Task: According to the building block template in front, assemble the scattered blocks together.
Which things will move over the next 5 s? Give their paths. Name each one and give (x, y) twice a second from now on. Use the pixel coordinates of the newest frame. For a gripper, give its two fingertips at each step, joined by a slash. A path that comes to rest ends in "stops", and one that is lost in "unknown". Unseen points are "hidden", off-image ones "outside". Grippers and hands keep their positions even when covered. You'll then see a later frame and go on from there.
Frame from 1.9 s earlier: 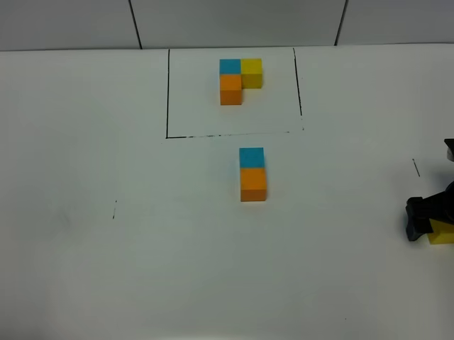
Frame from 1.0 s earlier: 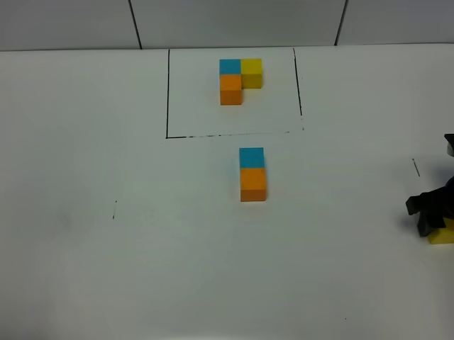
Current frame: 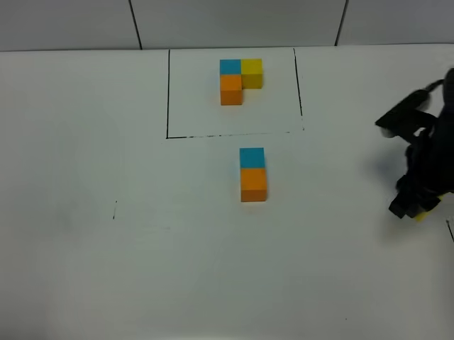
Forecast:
yellow block: (422, 204) (371, 186) (320, 168) (295, 162) (288, 164) (284, 164) (281, 164) stops
black gripper: (411, 215)/(433, 200) (365, 200)/(378, 181) (319, 185)/(322, 162) (297, 181)/(295, 156) (291, 185)/(289, 158) (289, 186)/(286, 159) (286, 186)/(283, 159) stops

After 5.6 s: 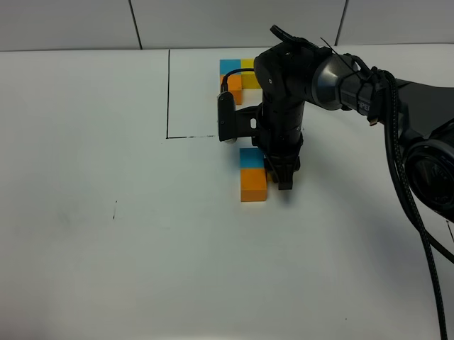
black gripper: (285, 188)/(281, 160) (285, 188)/(281, 160) (285, 188)/(281, 160) (283, 188)/(280, 160) (283, 188)/(279, 160) (281, 189)/(278, 156) (279, 190)/(277, 151) (286, 189)/(285, 148) (348, 147)/(356, 124) (412, 103)/(430, 99) outside

